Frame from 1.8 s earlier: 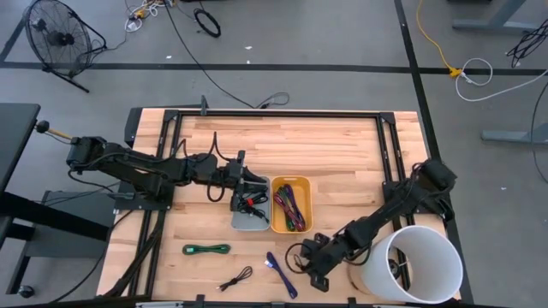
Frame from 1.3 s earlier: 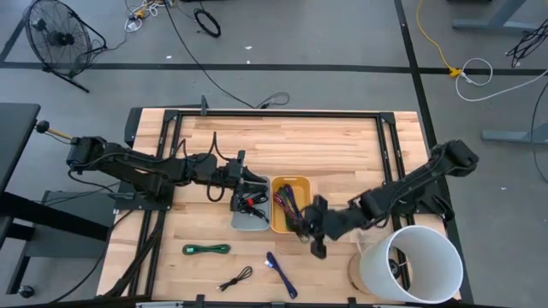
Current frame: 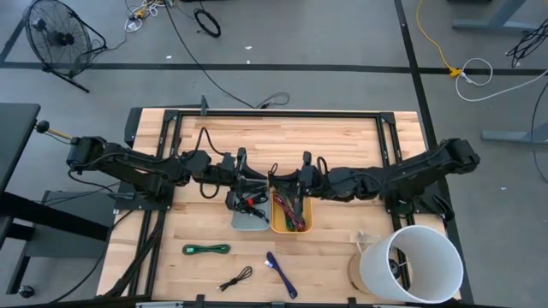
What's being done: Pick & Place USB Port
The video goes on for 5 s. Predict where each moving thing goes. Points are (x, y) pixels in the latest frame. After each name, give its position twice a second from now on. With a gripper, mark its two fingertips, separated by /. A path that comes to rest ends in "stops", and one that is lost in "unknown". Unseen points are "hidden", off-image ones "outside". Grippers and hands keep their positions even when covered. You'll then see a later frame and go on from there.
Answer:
black bundled cable: (271, 179) (266, 176) (259, 179) (259, 179) (258, 188) (255, 201) (252, 213) stops
robot's left gripper: (267, 178)/(266, 183) (268, 175)/(266, 186) (268, 175)/(266, 186) (267, 180)/(267, 184) (264, 182)/(264, 183) (256, 192)/(256, 194) (252, 194)/(253, 201) stops
robot's right gripper: (271, 180)/(271, 180) (267, 177)/(267, 177) (259, 180)/(259, 180) (259, 181)/(260, 180) (264, 183)/(265, 181) (266, 183)/(267, 179) (267, 192)/(267, 188) (271, 235)/(270, 230) (272, 256)/(272, 252) (274, 270)/(273, 264) (277, 282)/(276, 276)

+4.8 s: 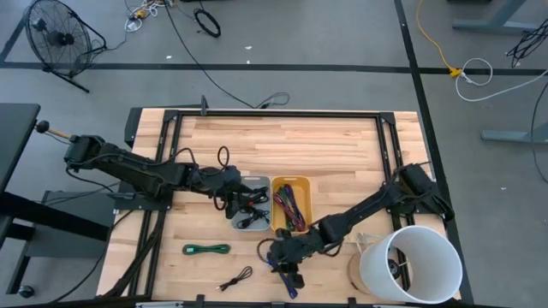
blue bundled cable: (282, 275) (282, 275) hidden hidden hidden hidden hidden (276, 271) (275, 254) (283, 220) (289, 205)
robot's right gripper: (272, 274)/(271, 267) (280, 283)/(279, 276) (281, 282)/(280, 276) (277, 285)/(276, 278) (281, 280)/(281, 274) (284, 280)/(285, 274) (283, 285)/(284, 278) (282, 281)/(282, 280) (277, 262)/(277, 262) (287, 216)/(287, 216) (297, 204)/(297, 204)

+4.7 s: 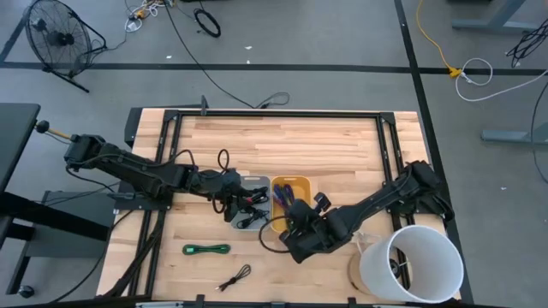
green bundled cable: (206, 249) (206, 249) (206, 249) (206, 249) (206, 249) (206, 249) (206, 249) (206, 249) (210, 251) (221, 241) (233, 222)
robot's left gripper: (252, 196)/(253, 204) (252, 196)/(253, 204) (252, 196)/(253, 204) (249, 209)/(249, 217) (217, 254)/(215, 259) (205, 248)/(205, 253) (206, 246)/(205, 258) (206, 245)/(206, 255) (208, 256)/(208, 257) (225, 237)/(225, 239) (233, 205)/(232, 206)
robot's right gripper: (290, 211)/(290, 211) (295, 205)/(295, 205) (291, 204)/(296, 200) (287, 198)/(291, 193) (286, 199)/(289, 194) (283, 198)/(287, 194) (283, 198)/(287, 194) (282, 198)/(286, 194) (282, 199)/(286, 194) (279, 199)/(283, 195) (274, 202)/(277, 197)

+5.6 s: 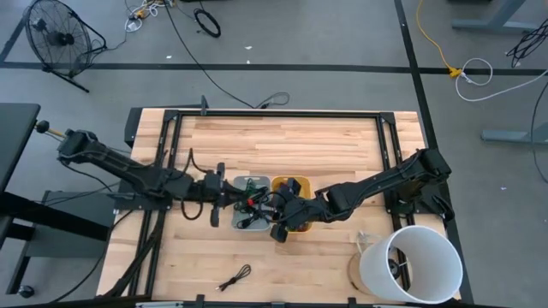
green bundled cable: (247, 199) (250, 201) (253, 202) (253, 203) (253, 206) (252, 208) (253, 206) (253, 204) (259, 204) (272, 204) (286, 204)
robot's left gripper: (248, 196)/(248, 197) (252, 200)/(252, 201) (256, 207)/(256, 208) (256, 208)/(255, 209) (255, 210)/(255, 211) (255, 210)/(255, 211) (256, 209)/(256, 210) (256, 209)/(256, 210) (256, 209)/(256, 210) (256, 209)/(256, 212) (258, 201)/(256, 209)
robot's right gripper: (262, 210)/(264, 205) (252, 209)/(254, 203) (252, 206)/(254, 200) (248, 203)/(250, 197) (258, 214)/(260, 208) (254, 210)/(256, 204) (258, 220)/(259, 214) (254, 212)/(256, 206) (252, 202)/(253, 198) (253, 202)/(253, 202) (278, 192)/(278, 192)

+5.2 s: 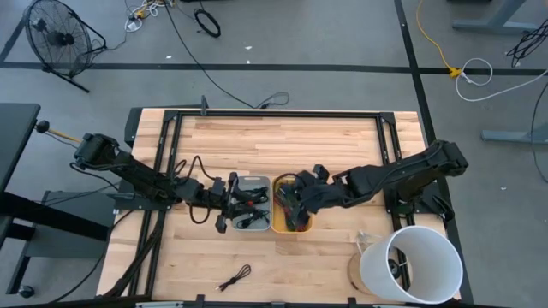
robot's left gripper: (258, 201)/(256, 210) (258, 202)/(256, 211) (258, 203)/(256, 212) (258, 203)/(256, 212) (249, 235)/(246, 242) (230, 270)/(229, 277) (228, 289)/(227, 297) (230, 280)/(231, 287) (231, 276)/(232, 284) (232, 275)/(233, 279) (233, 275)/(233, 276)
robot's right gripper: (290, 194)/(290, 194) (290, 203)/(290, 203) (296, 205)/(297, 202) (290, 202)/(295, 194) (289, 202)/(294, 195) (287, 204)/(291, 196) stops

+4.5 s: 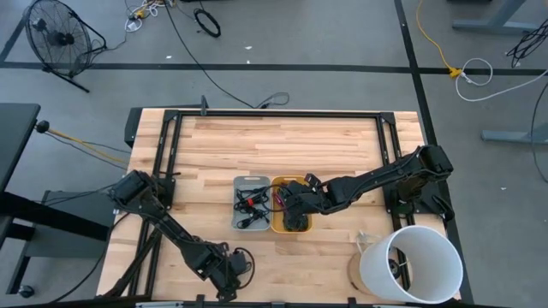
thin black USB cable: (235, 274) (237, 274) (246, 241) (254, 209) (253, 203) stops
robot's left gripper: (232, 275)/(233, 280) (233, 275)/(233, 276) (241, 241)/(242, 243) (254, 203)/(254, 204) (251, 195)/(251, 196) (249, 197)/(253, 203) (255, 193)/(256, 202) (228, 183)/(228, 192) (215, 184)/(212, 195) (213, 181)/(211, 191) (207, 174)/(206, 184)
robot's right gripper: (285, 205)/(290, 197) (285, 205)/(290, 197) (284, 205)/(289, 197) (284, 205)/(288, 197) (284, 205)/(288, 197) (284, 205)/(288, 197) (281, 201)/(285, 193) (297, 195)/(301, 186) (332, 202)/(329, 192) (345, 189)/(341, 180) (354, 187)/(351, 178)

